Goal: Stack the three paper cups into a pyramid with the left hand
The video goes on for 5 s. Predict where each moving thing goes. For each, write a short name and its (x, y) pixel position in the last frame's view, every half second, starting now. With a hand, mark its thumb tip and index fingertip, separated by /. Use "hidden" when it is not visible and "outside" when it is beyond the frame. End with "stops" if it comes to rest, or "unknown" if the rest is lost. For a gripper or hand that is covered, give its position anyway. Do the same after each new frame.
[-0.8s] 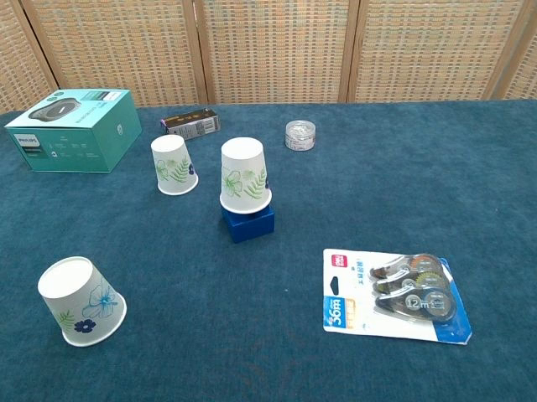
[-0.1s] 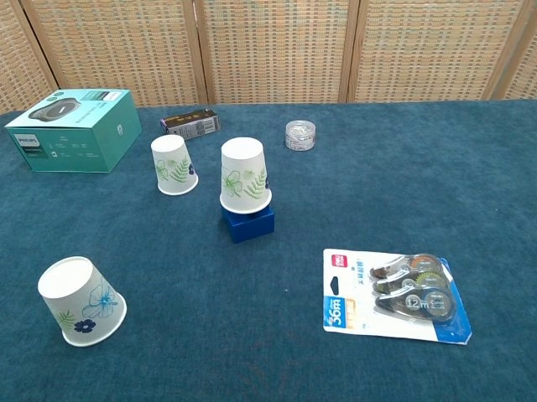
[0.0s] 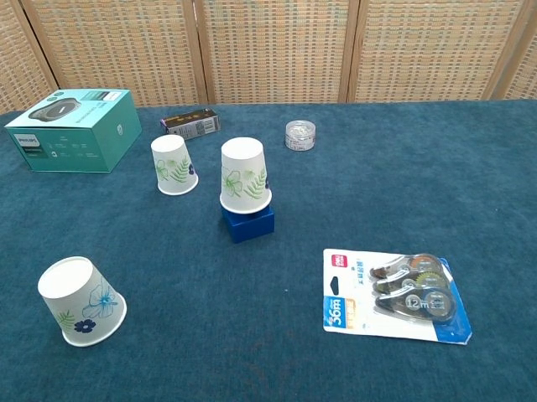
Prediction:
white paper cup with floral print: (245, 176) (245, 176) (245, 176) (246, 175) (247, 152) (201, 203) (159, 273) (164, 299) (159, 305) stops
silver and black left robot hand: outside (197, 176)/(253, 80) (219, 175)/(259, 104) (237, 180)/(259, 132) (241, 160)/(258, 111) (184, 212)/(223, 156) (137, 284)/(184, 229) (142, 308)/(190, 260) (122, 317)/(197, 247) (93, 236)/(169, 123) (106, 170)/(155, 72)

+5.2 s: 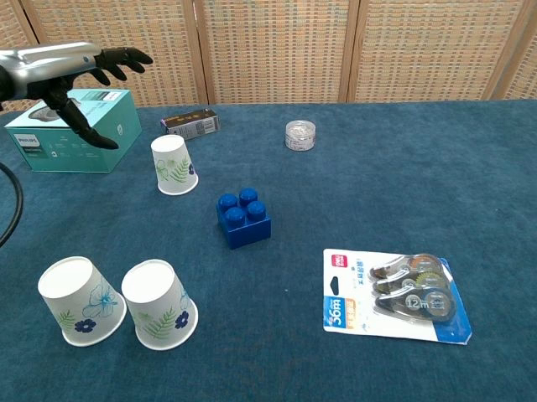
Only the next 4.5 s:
white paper cup with floral print: (174, 165) (174, 165) (174, 165) (174, 145) (131, 130) (83, 177) (85, 236) (100, 253) stops
silver and black left robot hand: (117, 147)/(152, 62) (158, 166)/(180, 113) (169, 168)/(180, 137) (169, 145)/(179, 115) (117, 129)/(140, 93) (55, 179)/(99, 134) (55, 243)/(106, 196) (68, 259)/(140, 190) (63, 255)/(168, 151) outside

